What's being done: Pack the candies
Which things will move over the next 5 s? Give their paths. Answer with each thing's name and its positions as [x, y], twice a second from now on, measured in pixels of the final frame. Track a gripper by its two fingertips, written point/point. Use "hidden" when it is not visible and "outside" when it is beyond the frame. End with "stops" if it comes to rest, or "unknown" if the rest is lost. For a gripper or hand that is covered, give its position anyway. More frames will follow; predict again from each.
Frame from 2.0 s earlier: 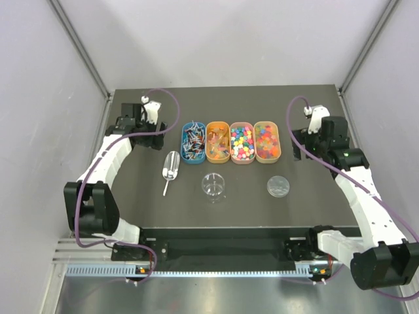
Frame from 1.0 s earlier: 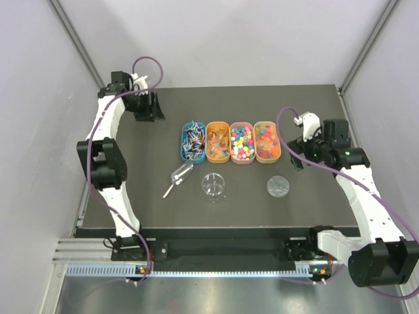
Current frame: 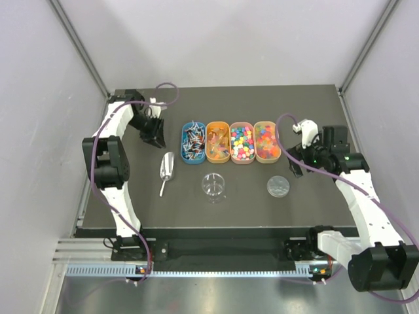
metal scoop: [166, 171] [176, 174] [179, 177] [177, 174] [175, 130] [188, 91] [204, 93] [203, 96] stops
robot's left gripper: [162, 147]/[165, 147] [164, 150]/[169, 151] [177, 167]/[182, 168] [176, 167]/[176, 167] [170, 124]/[170, 124] [182, 82]/[182, 82] [198, 96]/[198, 96] [194, 98]/[194, 98] stops
robot's right gripper: [291, 167]/[312, 155] [292, 170]/[312, 158] [292, 171]/[313, 159] [292, 171]/[313, 160] [284, 140]/[306, 124] [246, 121]/[260, 104] [211, 150]/[217, 132] [204, 120]/[214, 105] [202, 117]/[210, 102] [205, 112]/[209, 104] [204, 109]/[206, 104]

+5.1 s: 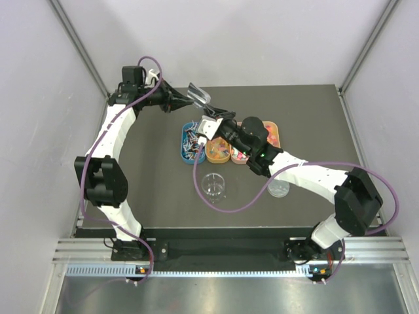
metal scoop: [201, 99] [207, 96] [251, 76] [279, 126] [278, 148] [275, 151] [273, 154] [271, 155] [269, 153] [267, 148] [266, 142]
robot's left gripper: [193, 101]/[193, 101] [193, 101]/[193, 101] [198, 104]/[214, 108] [176, 102]/[193, 109] [159, 119]/[175, 123] [159, 121]/[175, 125] [160, 120]/[176, 124] [160, 121]/[176, 124] [160, 121]/[176, 124] [161, 124]/[177, 127] [161, 126]/[177, 129]
robot's right gripper: [205, 107]/[206, 105] [206, 106]/[207, 104] [256, 80]/[258, 79] [285, 124]/[287, 124] [281, 146]/[283, 145] [278, 148]/[280, 148] [276, 152]/[278, 152] [276, 160]/[278, 160] [274, 161]/[275, 161] [272, 163]/[274, 163] [270, 156]/[272, 156]

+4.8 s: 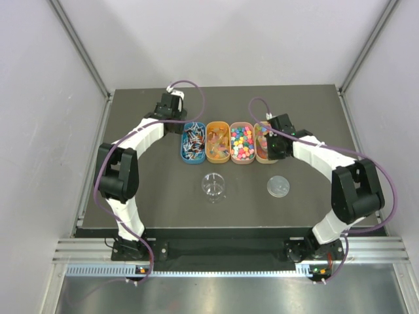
metal scoop: [266, 143] [265, 140] [265, 139] [265, 140] [268, 139] [271, 137] [253, 141] [235, 173] [232, 181] [231, 181] [234, 171]
robot's left gripper: [161, 125]/[177, 129] [161, 126]/[177, 130] [160, 128]/[176, 132] [157, 137]/[172, 142] [153, 131]/[168, 138] [151, 130]/[166, 136] [140, 130]/[157, 135] [128, 136]/[148, 139] [127, 138]/[147, 140] [129, 144]/[149, 146] [130, 146]/[150, 148]
robot's right gripper: [270, 158]/[272, 157] [270, 156]/[272, 156] [270, 156]/[272, 156] [270, 158]/[272, 158] [271, 158]/[273, 157] [275, 157]/[277, 156] [268, 158]/[269, 156] [257, 176]/[257, 174] [254, 177]/[253, 175] [254, 174]/[253, 172] [255, 170]/[254, 168]

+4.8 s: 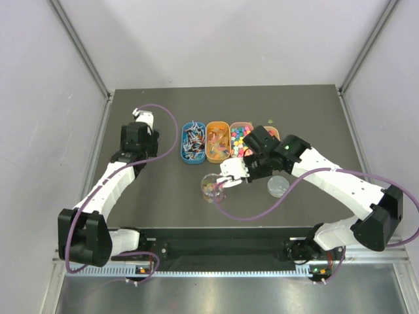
metal scoop: [230, 181] [243, 150] [257, 131] [265, 135] [264, 145] [265, 153] [266, 157] [264, 152] [263, 145] [261, 141] [259, 137]
blue tray of lollipops: [193, 143] [193, 143] [193, 143] [198, 144] [207, 145] [211, 146] stops
orange tray of wrapped candies: [218, 142] [218, 142] [218, 142] [223, 143] [232, 144] [236, 145] stops
pink tray of colorful candies: [242, 143] [242, 143] [242, 143] [247, 143] [256, 144] [260, 144] stops
beige tray of gummy candies: [268, 148] [268, 148] [268, 148] [272, 148] [281, 148] [286, 148] stops
robot's left gripper: [129, 145]/[149, 146] [148, 146]/[151, 147] [165, 135]/[165, 135] [184, 144]/[184, 144] [192, 147]/[194, 148] [182, 135]/[193, 140] [179, 136]/[191, 142] [180, 137]/[192, 142] [180, 142]/[192, 147] [178, 145]/[189, 149] [177, 146]/[189, 151]
robot's right gripper: [255, 172]/[254, 169] [256, 160]/[256, 158] [270, 147]/[272, 146] [275, 151]/[277, 150] [273, 162]/[275, 162] [272, 167]/[274, 167] [274, 170]/[276, 170] [273, 166]/[274, 166] [270, 158]/[272, 157] [269, 156]/[270, 156] [266, 155]/[267, 155]

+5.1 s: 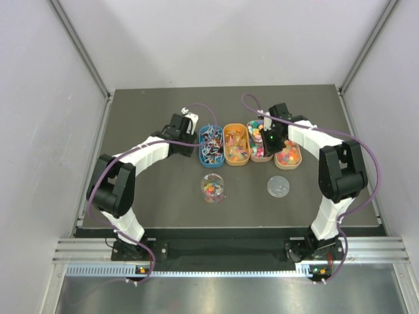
metal scoop: [259, 135] [257, 136] [259, 136] [262, 140] [260, 146] [251, 163] [240, 175] [233, 177] [230, 173] [220, 148] [217, 137]
robot's left gripper: [177, 147]/[189, 151] [175, 145]/[186, 150] [169, 138]/[180, 144] [158, 133]/[170, 139] [155, 133]/[167, 139] [150, 129]/[164, 134] [147, 138]/[161, 143] [145, 144]/[159, 148] [150, 141]/[165, 145] [195, 134]/[195, 134] [200, 136]/[200, 136]
robot's right gripper: [265, 155]/[266, 155] [264, 157]/[265, 157] [264, 158]/[265, 157] [268, 162]/[270, 162] [268, 159]/[269, 158] [274, 174]/[274, 172] [260, 178]/[260, 176] [259, 175]/[258, 173] [257, 171]/[257, 169] [247, 160]/[247, 158] [241, 143]/[241, 141]

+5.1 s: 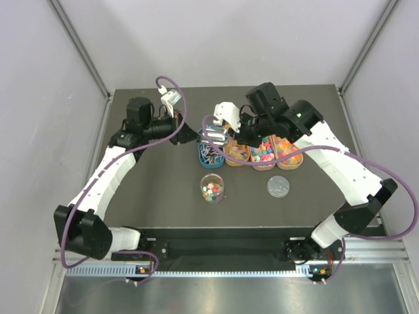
metal scoop: [217, 135] [221, 129] [220, 124] [220, 130] [216, 130] [222, 135] [243, 147] [248, 152] [243, 155] [239, 155] [234, 151]
robot's left gripper: [201, 136]/[201, 136] [204, 137]/[204, 137] [201, 134]/[201, 134] [201, 129]/[201, 129] [202, 130]/[202, 130] [199, 127]/[200, 127] [171, 126]/[181, 130] [172, 140]/[181, 143] [173, 143]/[182, 146] [175, 145]/[183, 148] [175, 146]/[184, 149]
robot's right gripper: [239, 142]/[239, 139] [237, 131]/[238, 129] [236, 127]/[236, 125] [236, 131]/[236, 130] [228, 130]/[229, 128] [225, 126]/[226, 124] [252, 148]/[254, 148] [254, 150]/[255, 150] [246, 153]/[248, 153] [245, 164]/[247, 164] [240, 166]/[242, 166]

